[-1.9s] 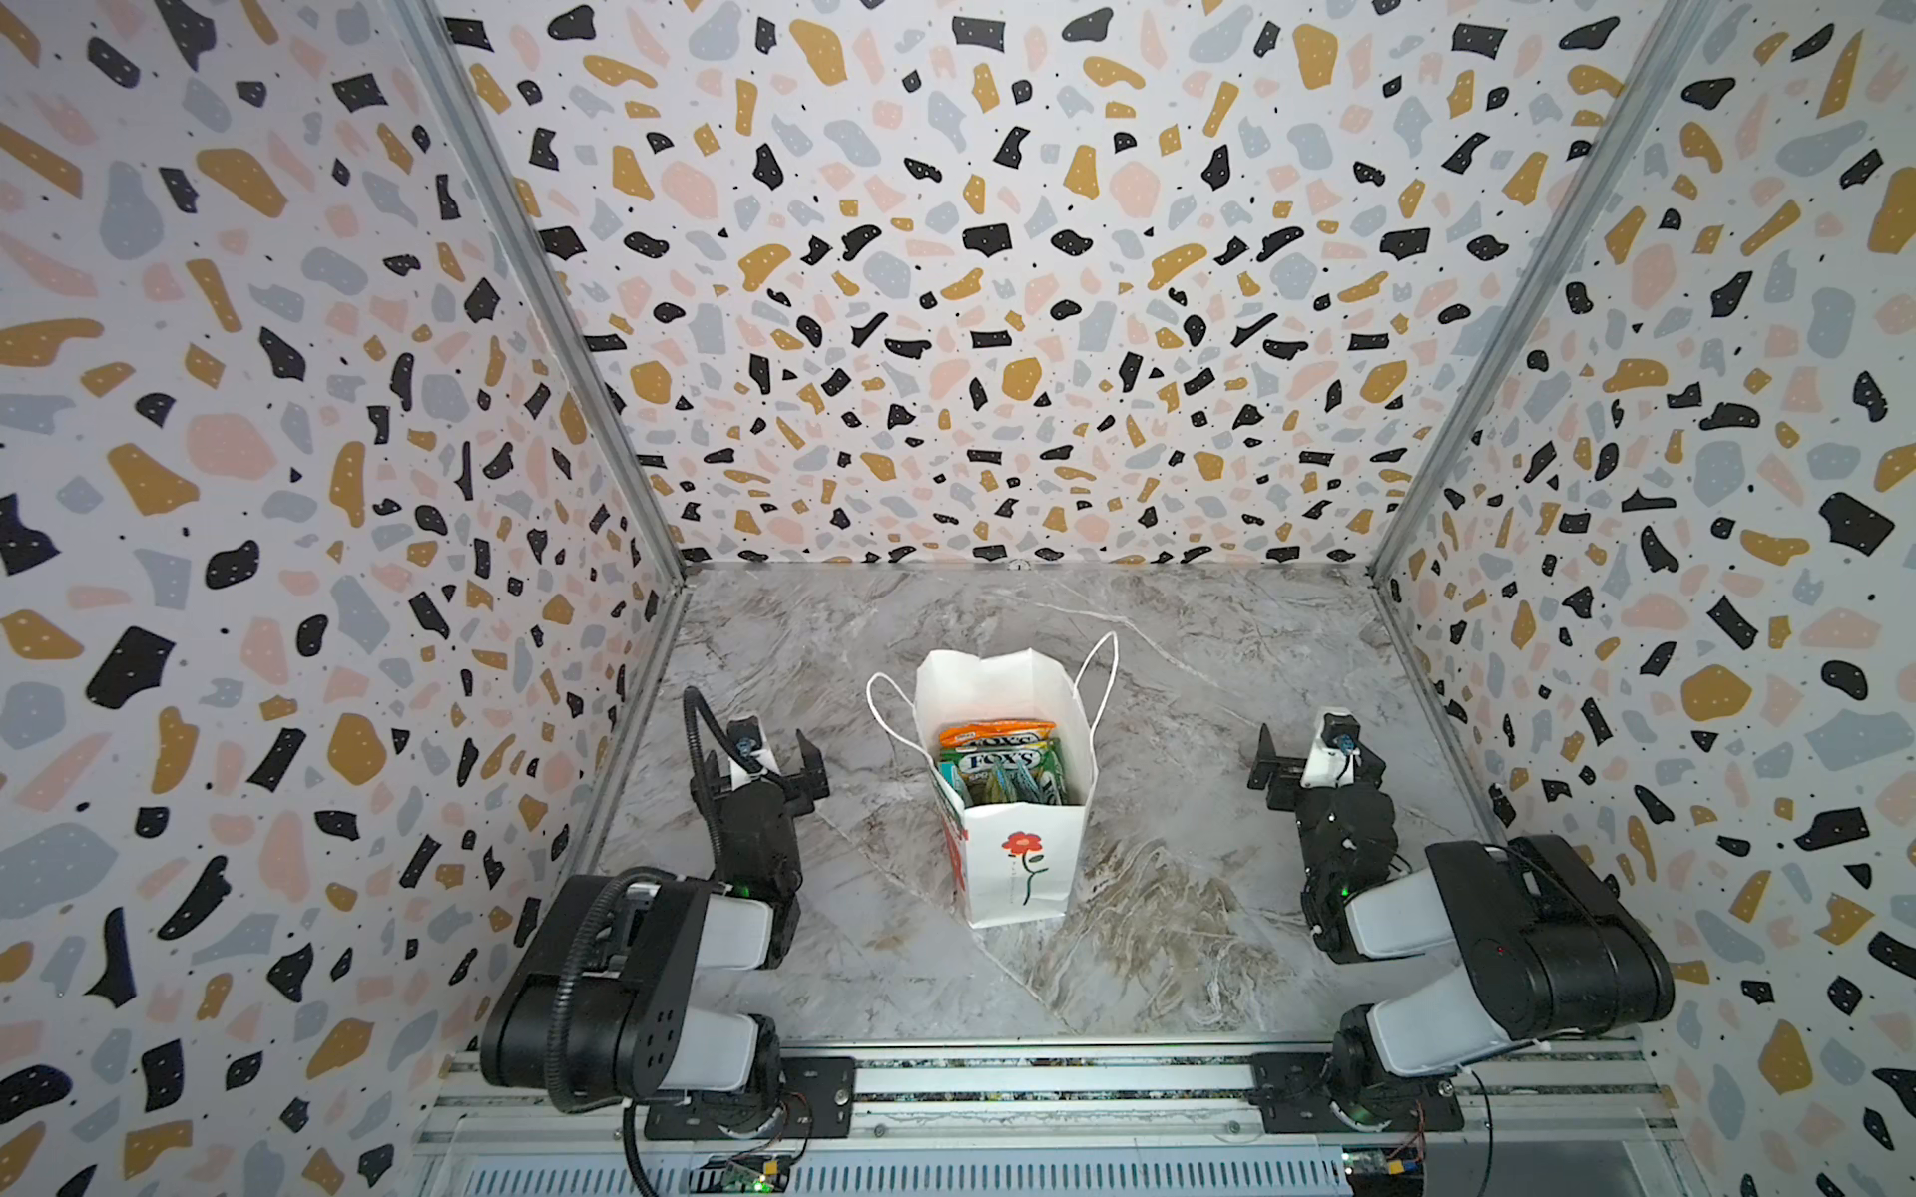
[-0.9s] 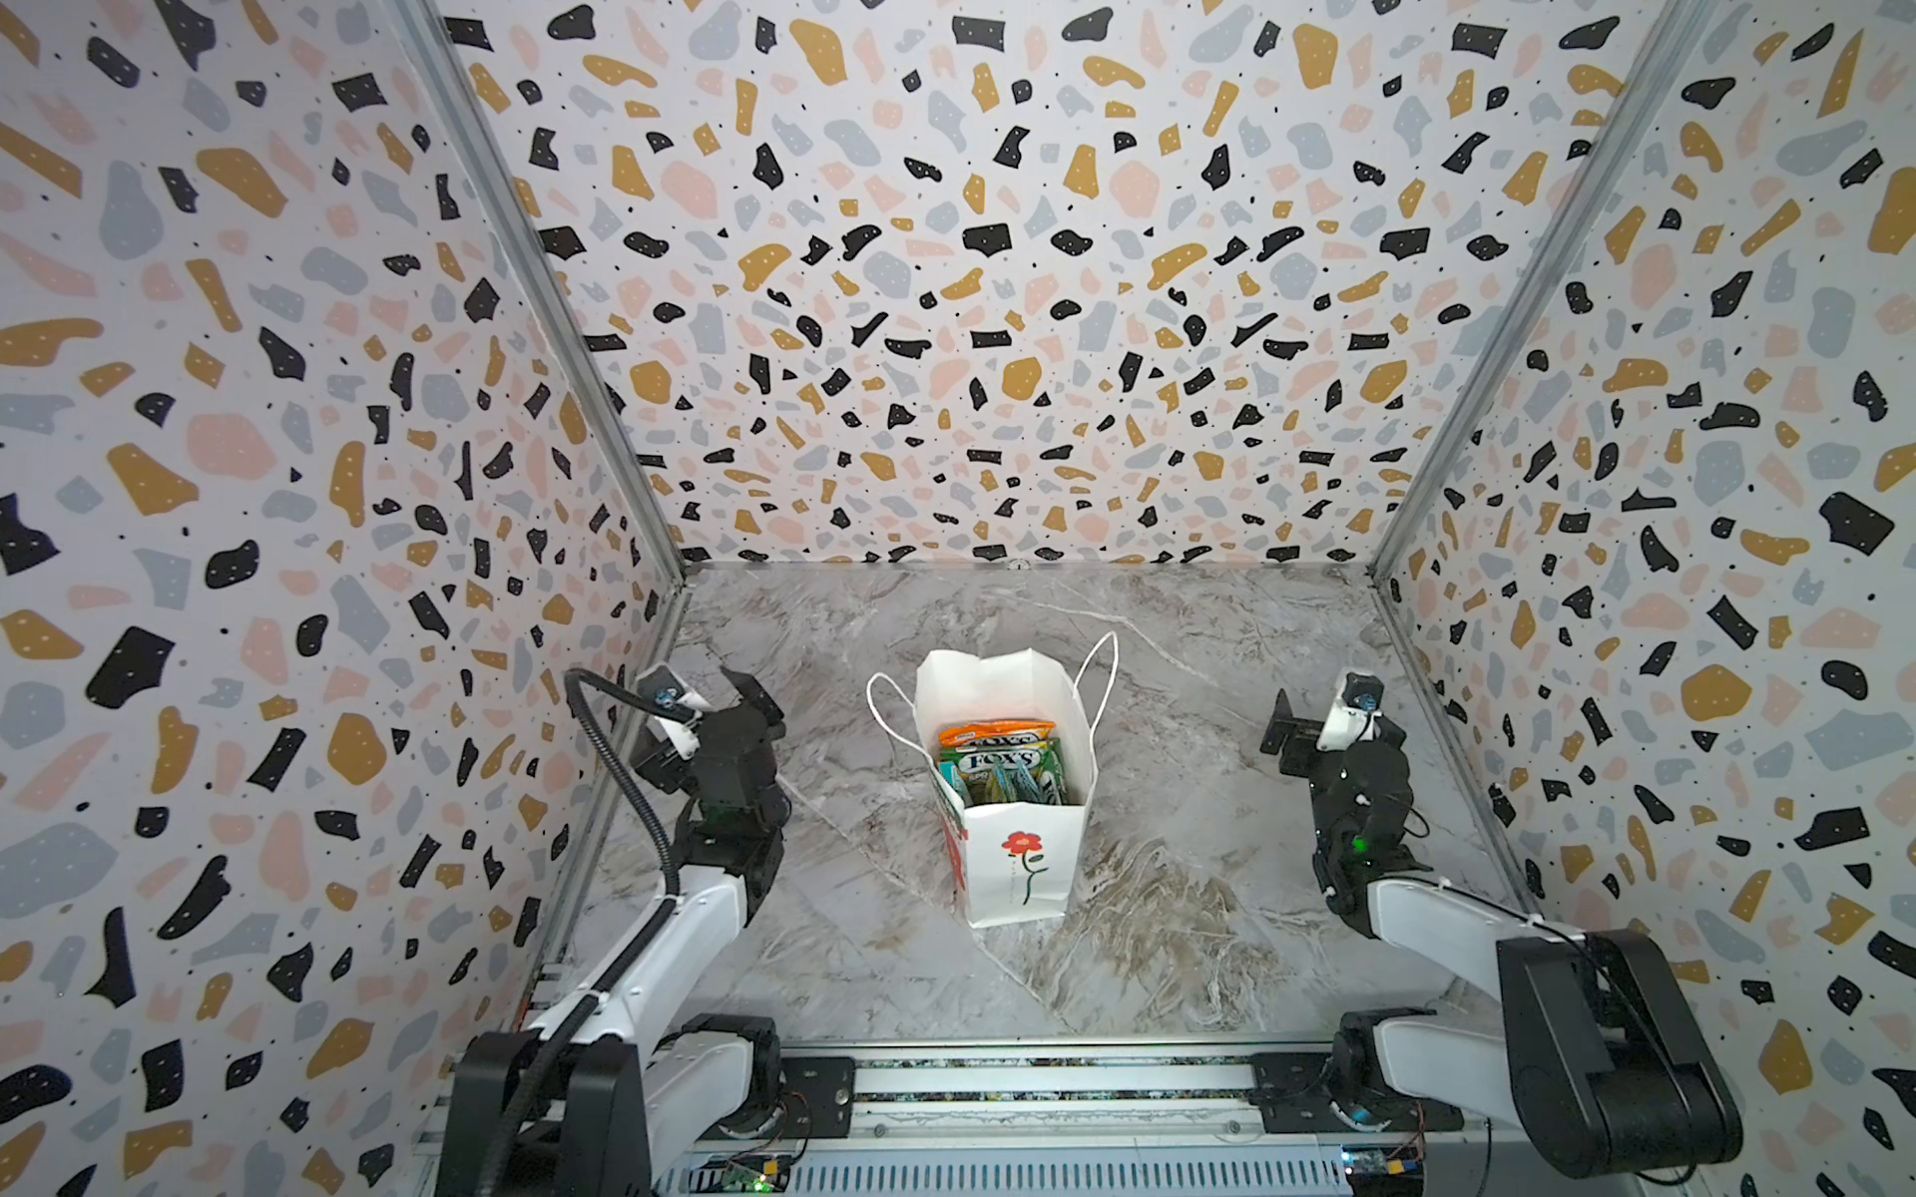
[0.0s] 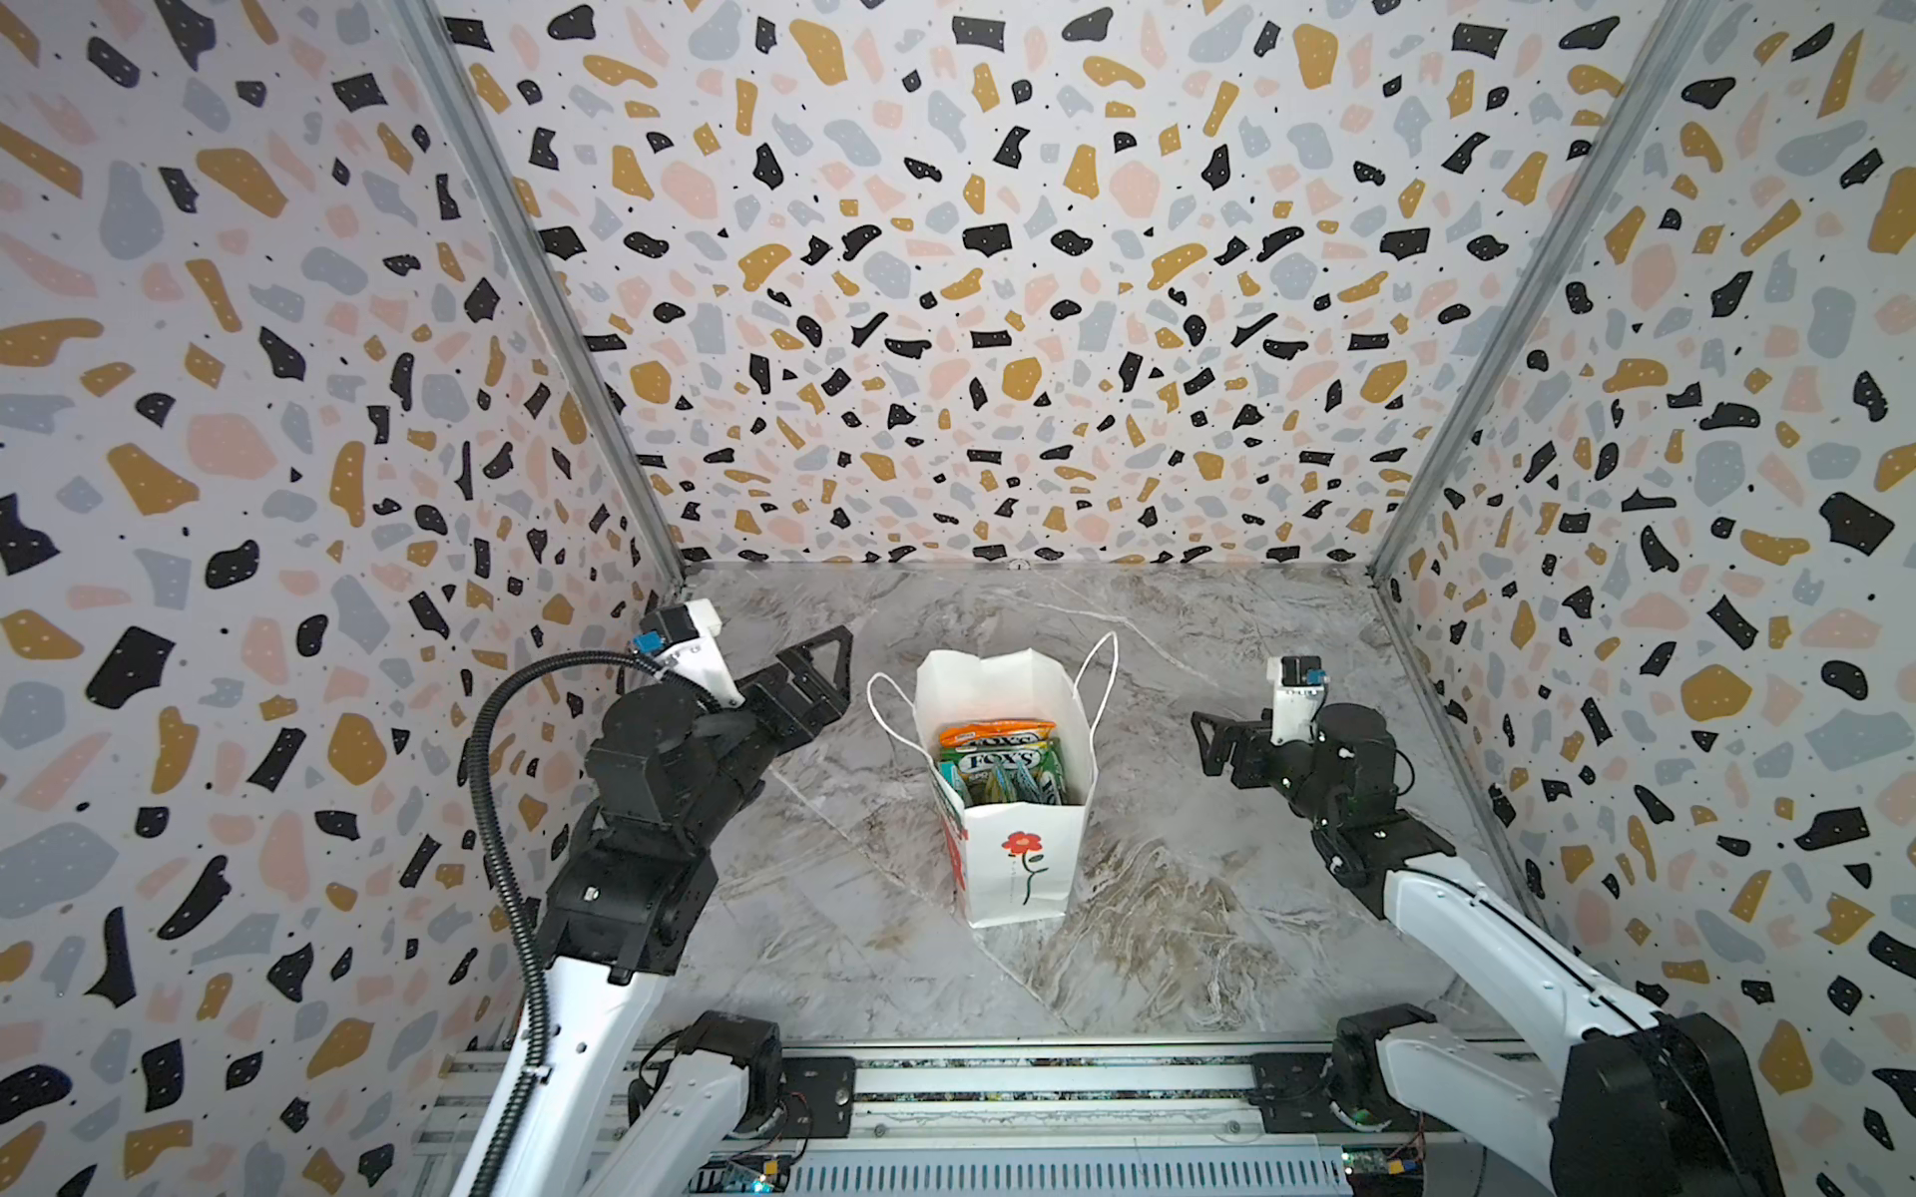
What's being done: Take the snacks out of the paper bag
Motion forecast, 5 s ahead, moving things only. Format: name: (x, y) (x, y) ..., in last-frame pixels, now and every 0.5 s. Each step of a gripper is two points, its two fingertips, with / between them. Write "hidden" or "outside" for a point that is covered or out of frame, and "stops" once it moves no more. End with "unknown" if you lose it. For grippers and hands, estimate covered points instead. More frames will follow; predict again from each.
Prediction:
white paper bag with red flower: (1006, 784) (1006, 784) (1006, 784) (1006, 784) (980, 756) (946, 719) (916, 658) (913, 646) (951, 716) (960, 734) (959, 736)
yellow-green snack packet: (1003, 757) (1003, 757) (1003, 757) (1003, 757) (983, 732) (955, 697) (937, 655) (934, 651) (958, 695) (962, 709) (959, 714)
orange snack packet: (997, 739) (997, 739) (997, 739) (997, 739) (983, 715) (964, 681) (951, 638) (956, 636) (982, 683) stops
teal snack packet: (985, 781) (985, 781) (985, 781) (985, 781) (962, 751) (930, 711) (908, 654) (902, 648) (935, 700) hidden hidden
green snack packet: (1015, 784) (1015, 784) (1015, 784) (1015, 784) (988, 755) (952, 716) (928, 676) (925, 670) (961, 718) (969, 733) (968, 738)
left gripper: (820, 637)/(847, 631) (893, 665)/(917, 659) (893, 666)/(914, 660) (894, 662)/(908, 663) (905, 641)/(916, 645) (918, 614)/(927, 619) (938, 563)/(945, 569) (946, 596)/(951, 602) (975, 634)/(981, 640) (981, 646)/(987, 652) (979, 653)/(986, 659)
right gripper: (1192, 715)/(1209, 745) (1187, 718)/(1204, 748) (1176, 730)/(1196, 760) (1130, 771)/(1159, 806) (1063, 784)/(1094, 818) (998, 779)/(1026, 810) (946, 734)/(973, 764) (1011, 736)/(1033, 768) (1099, 713)/(1115, 751) (1068, 730)/(1088, 765) (1006, 760)/(1034, 789)

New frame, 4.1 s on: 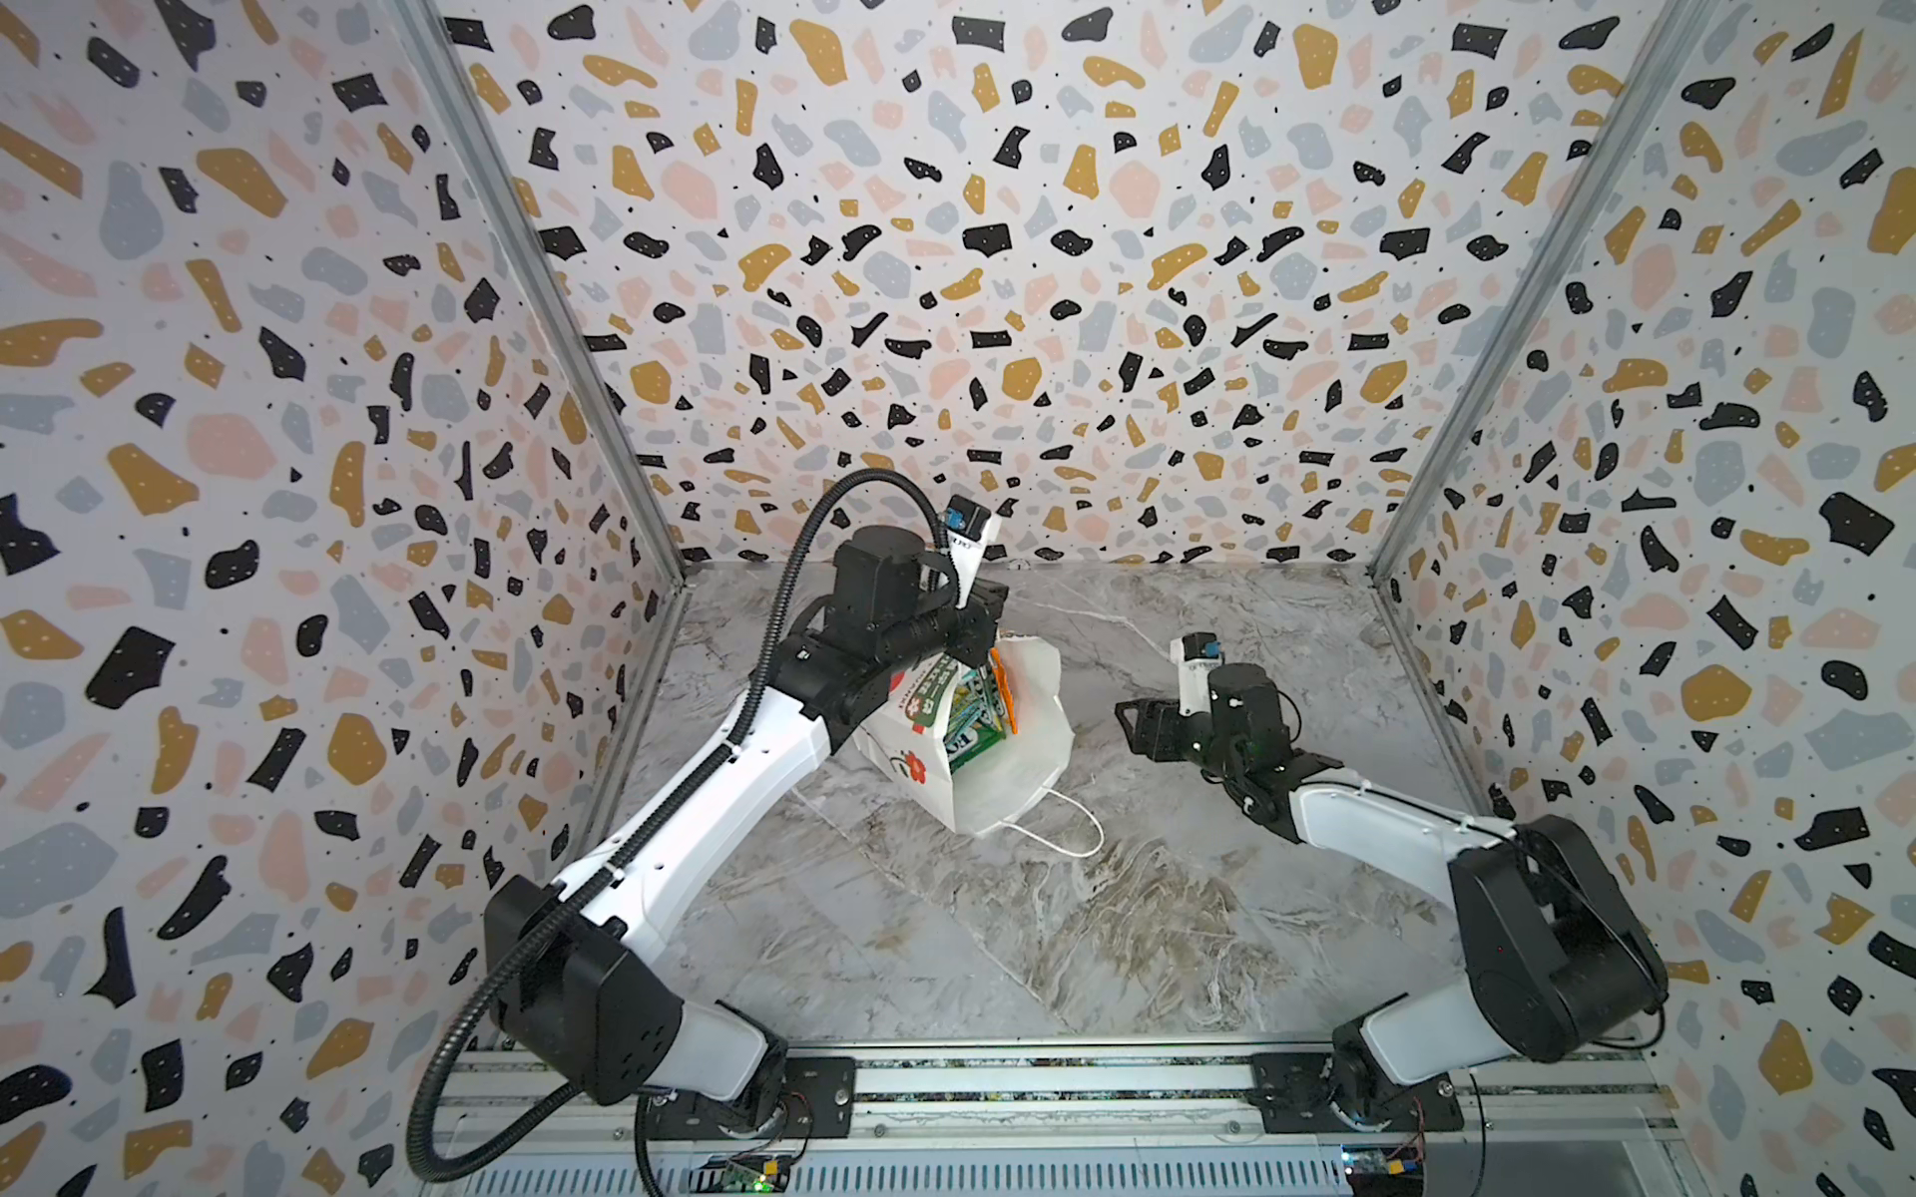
right gripper: (1117, 706)/(1132, 745) (1055, 736)/(1077, 770) (994, 766)/(1023, 794) (978, 756)/(1004, 783) (969, 740)/(992, 767) (962, 737)/(985, 765) (959, 746)/(985, 778) (956, 762)/(989, 794) (945, 755)/(978, 786) (955, 737)/(978, 767) (955, 727)/(973, 754)

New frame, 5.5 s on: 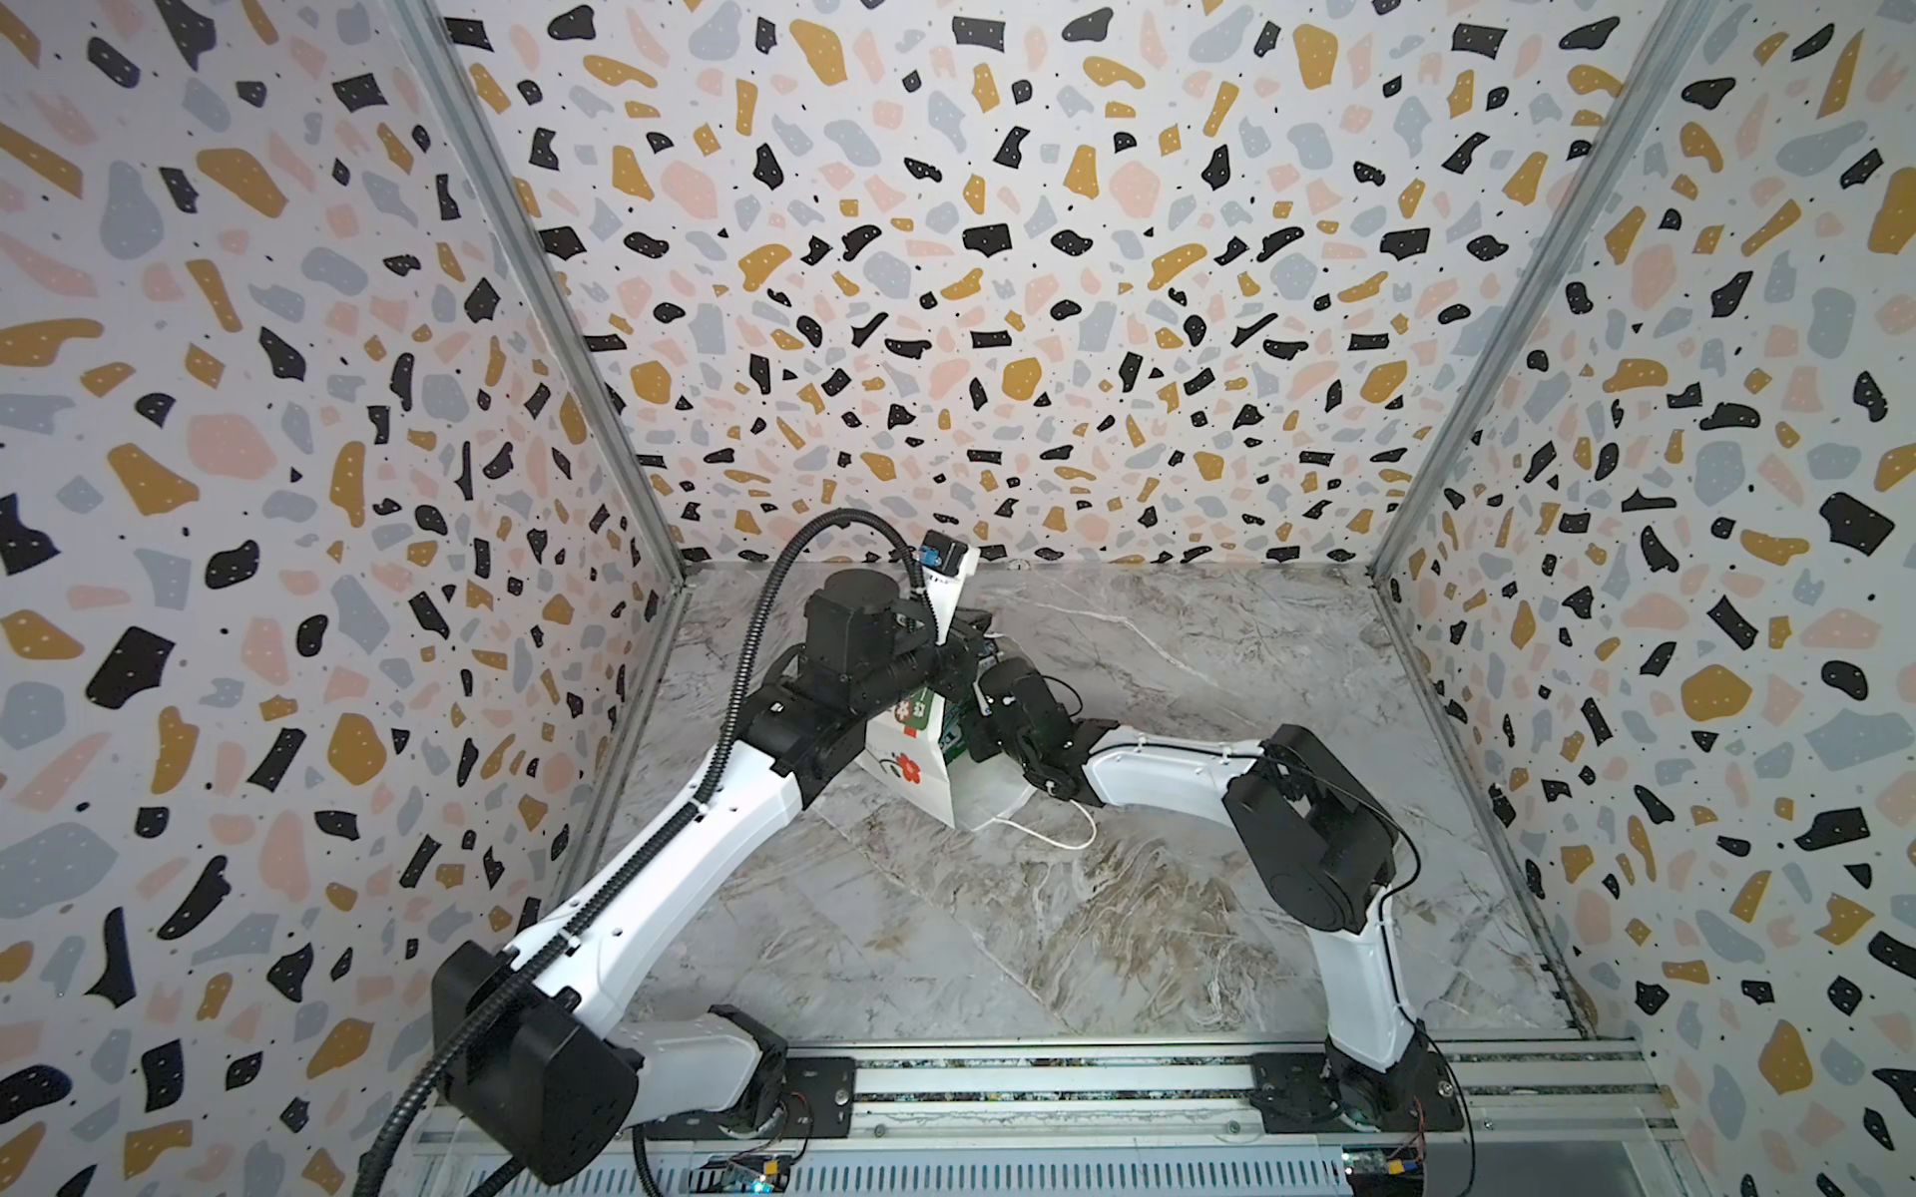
yellow-green snack packet: (937, 715) (940, 718) (961, 715) (1011, 693) (1061, 670) (1108, 666) stops
right gripper: (949, 721)/(961, 742) (964, 730)/(970, 742) (997, 730)/(1003, 742) (1051, 704)/(1056, 716) (1104, 678)/(1110, 690) (1153, 664)/(1159, 676) (1155, 679)/(1161, 691) (1153, 681)/(1159, 694) (1150, 674)/(1154, 690) (1147, 667)/(1150, 685) (1135, 664)/(1150, 694)

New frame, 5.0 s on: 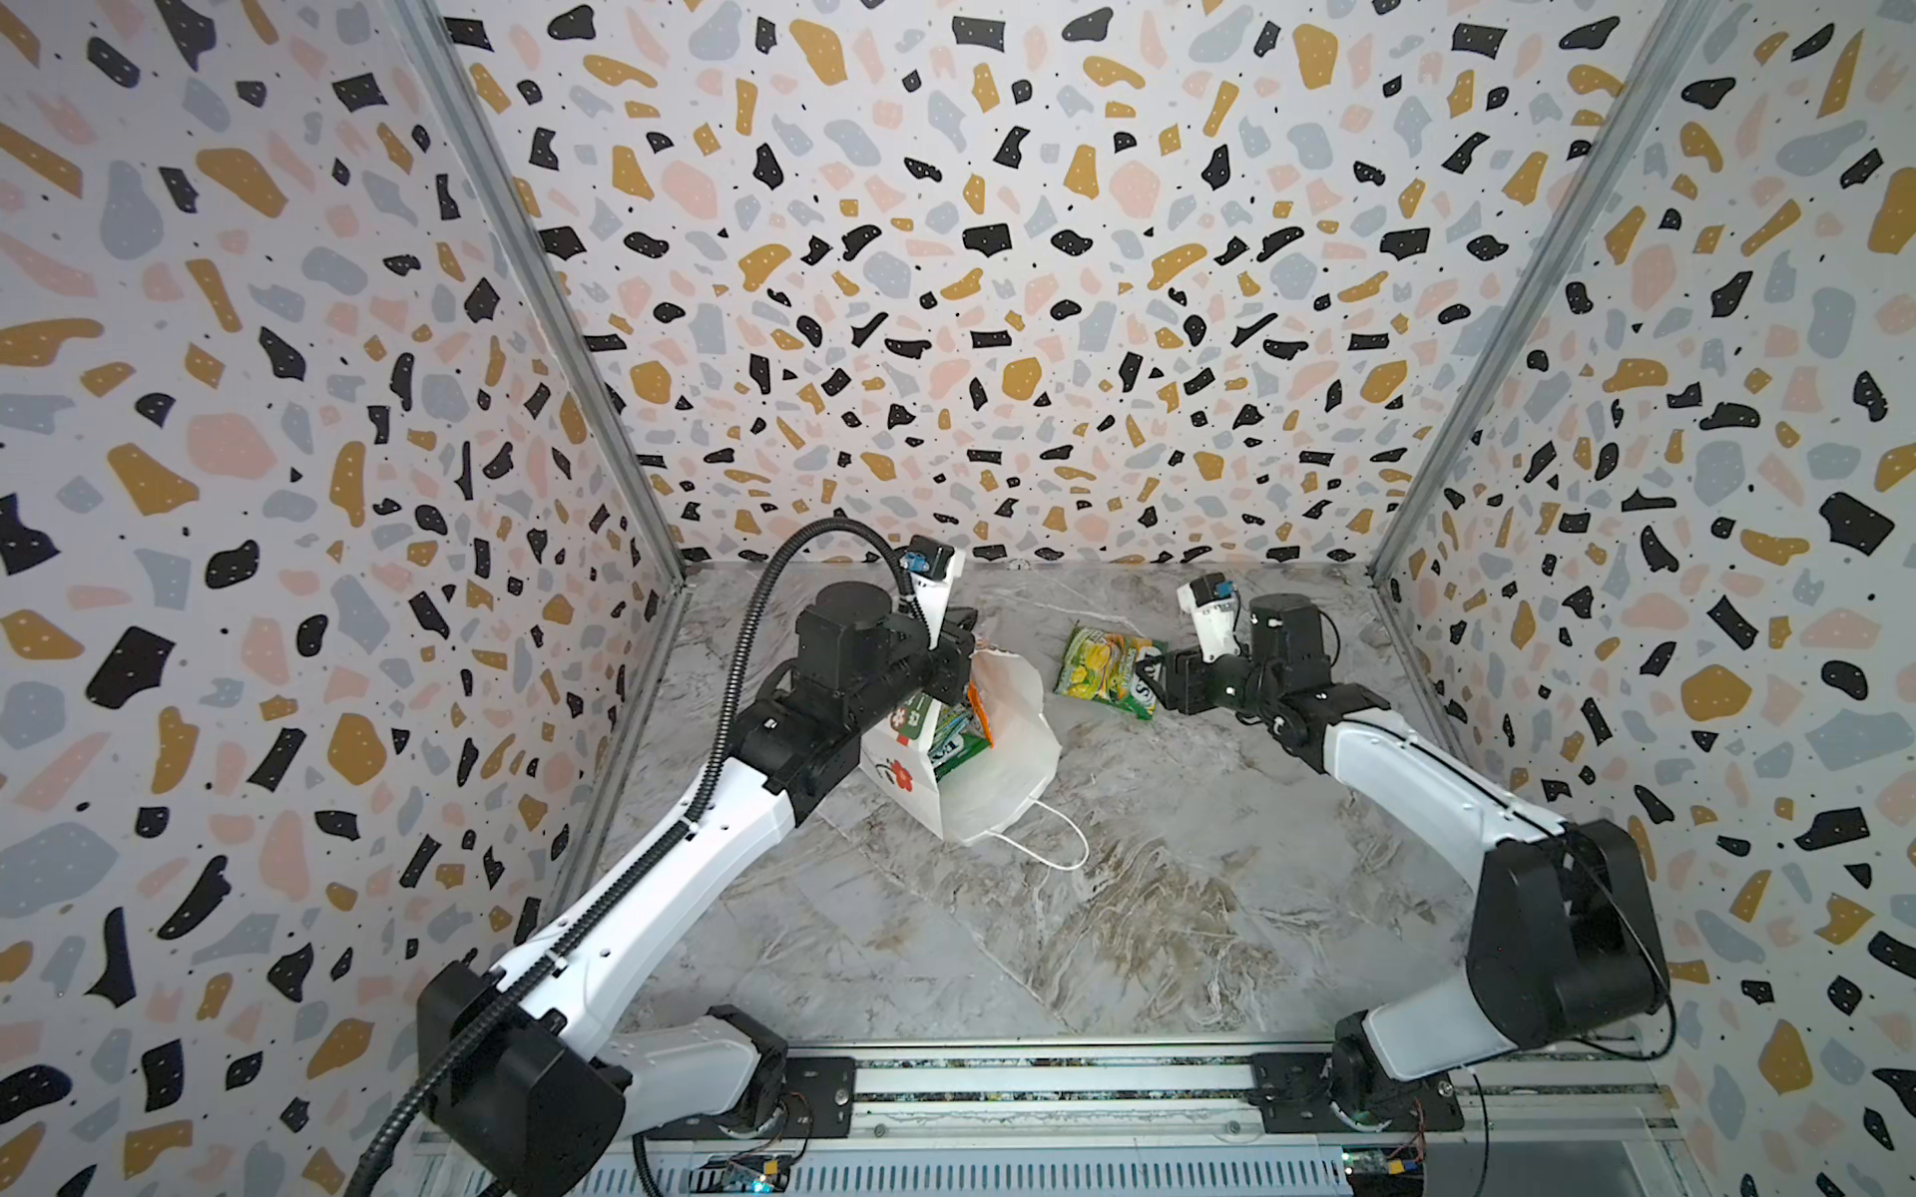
orange snack packet: (961, 706) (961, 706) (961, 706) (961, 706) hidden hidden (964, 706) (978, 706) (999, 706) (1025, 704) (1065, 699)
right gripper: (1135, 664)/(1150, 694) (1036, 736)/(1072, 766) (988, 779)/(1024, 806) (969, 756)/(998, 785) (960, 736)/(982, 766) (953, 724)/(969, 749) (966, 726)/(976, 743) (994, 734)/(1000, 747) (1019, 731)/(1025, 743) (1047, 728)/(1052, 740) (1081, 716)/(1087, 728)

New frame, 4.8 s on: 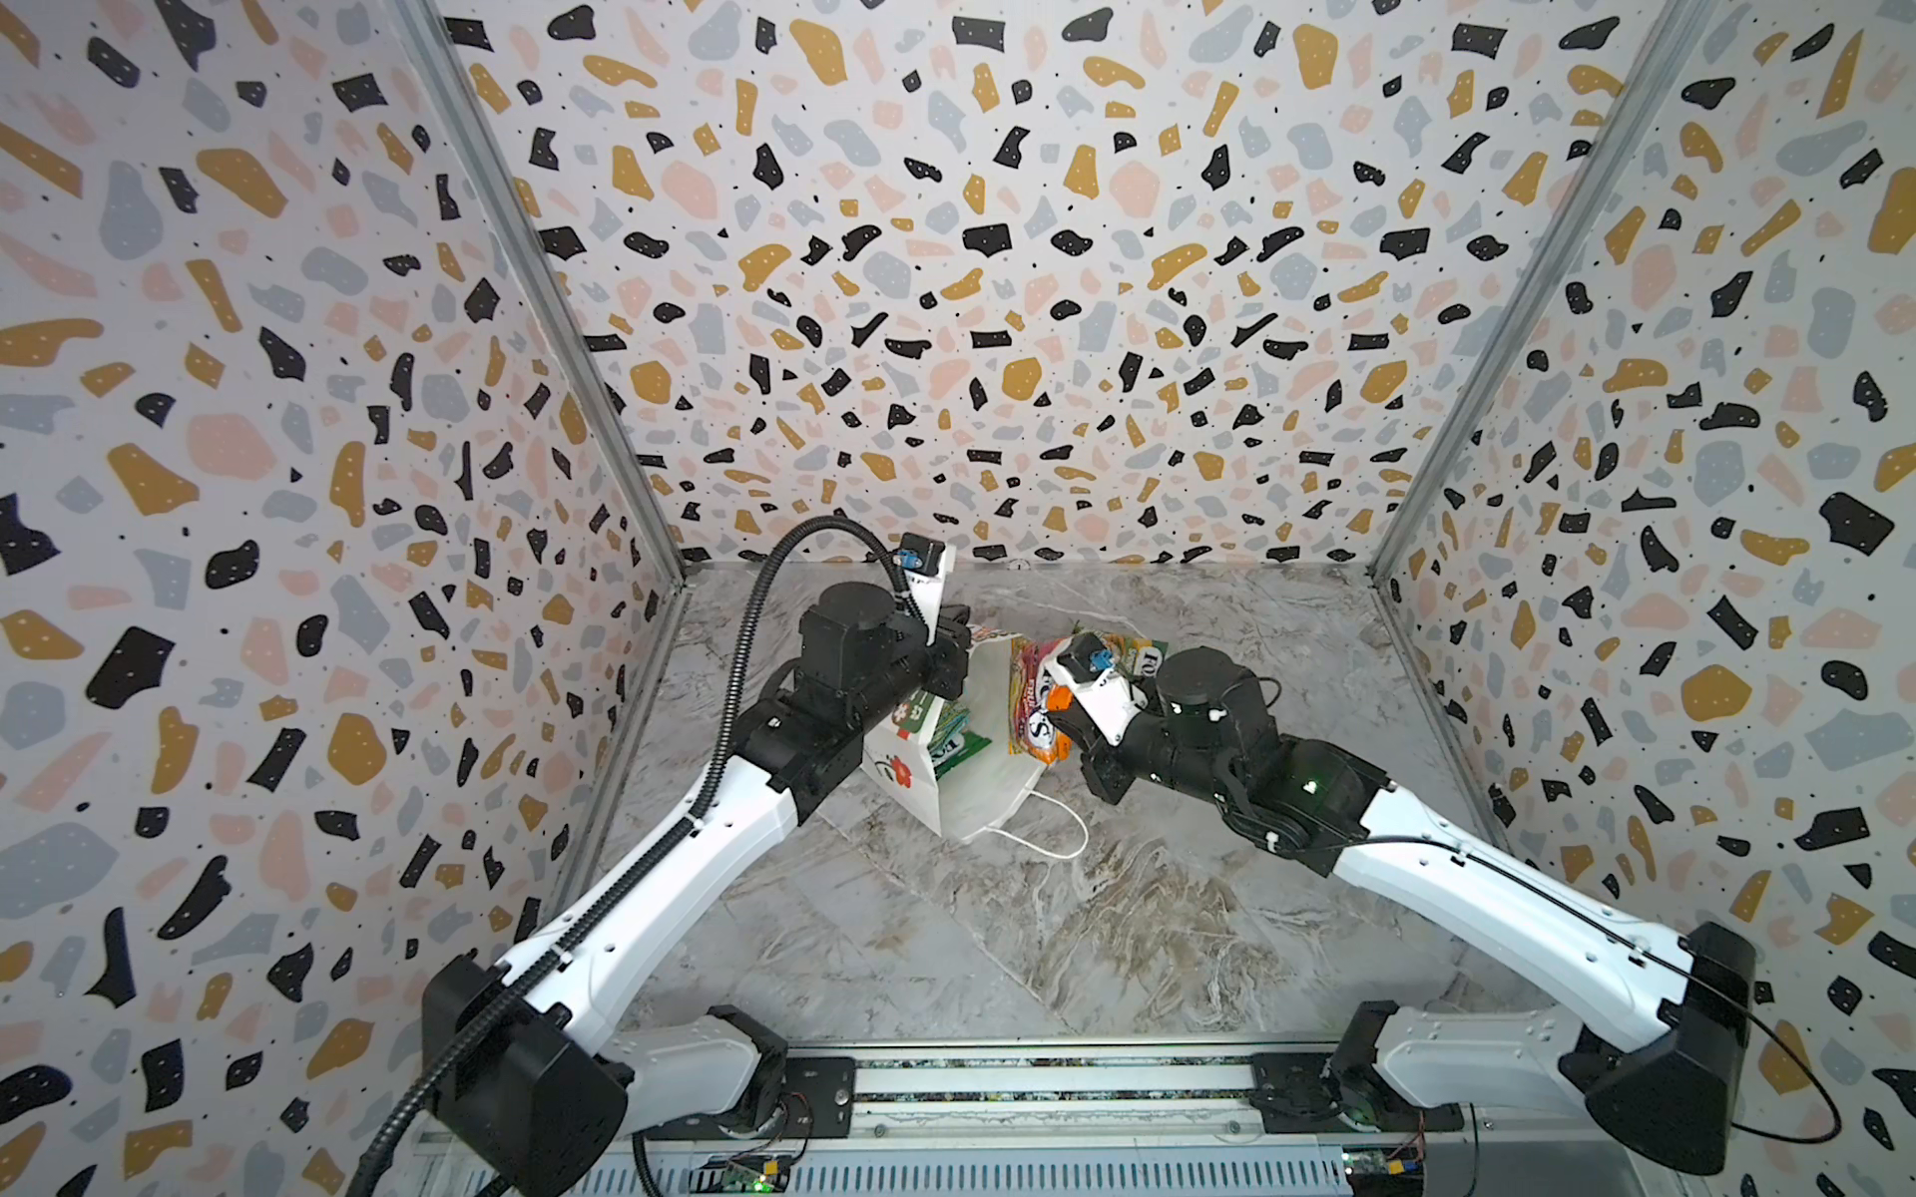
orange snack packet: (1045, 700) (1097, 697) (1149, 694) (1201, 691) (1194, 685) (1205, 683) (1214, 679) stops
right gripper: (1063, 721)/(1069, 733) (1108, 708)/(1114, 720) (1153, 695)/(1159, 707) (1197, 682)/(1203, 694) (1203, 669)/(1209, 680) (1229, 669)/(1233, 681) (1242, 664)/(1245, 681) (1241, 654)/(1248, 678) (1186, 663)/(1208, 693) (1086, 697)/(1118, 726) (1017, 720)/(1047, 744)

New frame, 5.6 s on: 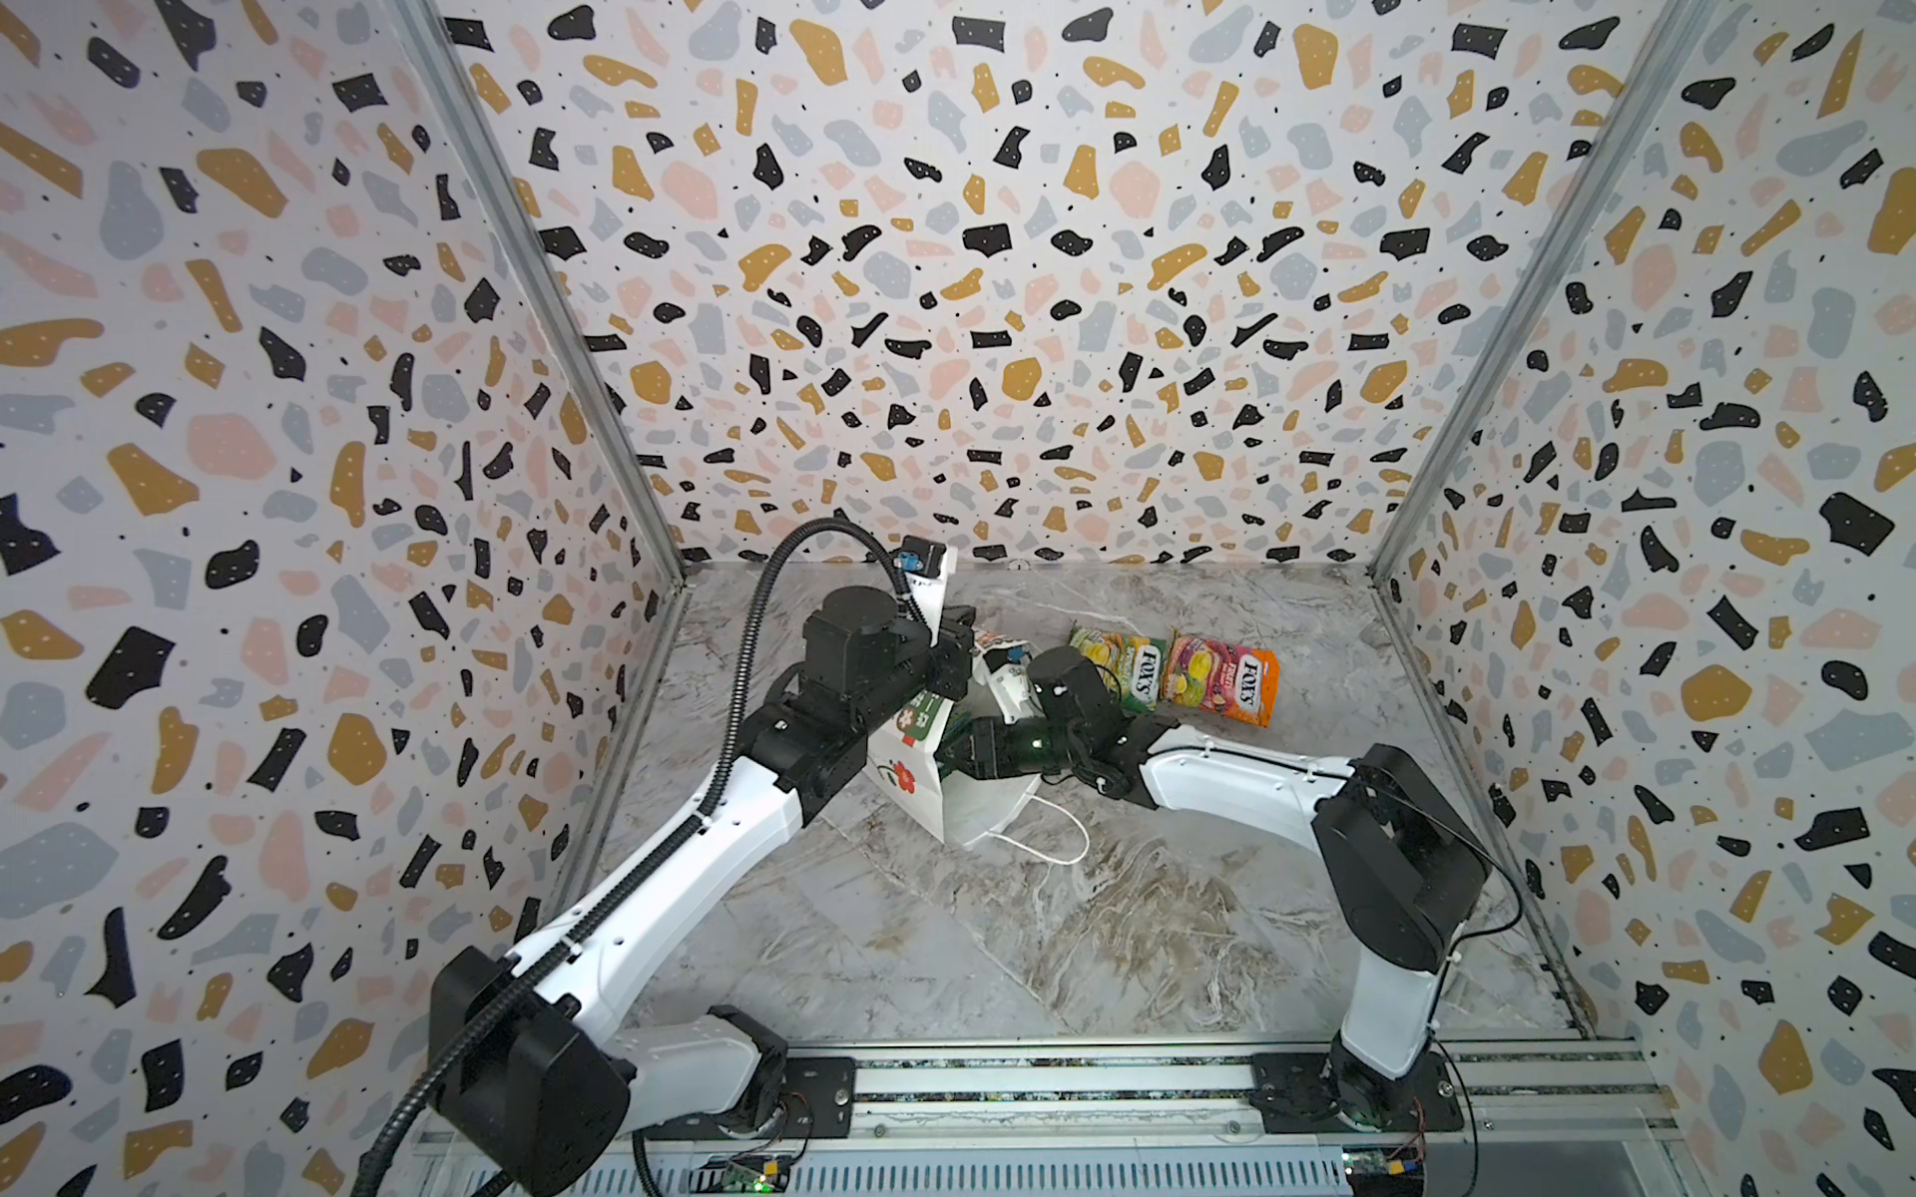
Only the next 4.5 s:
teal snack packet: (940, 724) (941, 723) (942, 722) (943, 721) hidden (960, 719) (973, 725) (995, 725) (1033, 697) (1118, 683)
right gripper: (934, 748)/(961, 766) (938, 734)/(962, 754) (943, 720)/(963, 743) (947, 710)/(963, 733) (953, 716)/(962, 730) (963, 719)/(969, 731) (979, 725)/(985, 737) (1005, 724)/(1011, 736) (1048, 700)/(1056, 712) (1133, 684)/(1140, 696)

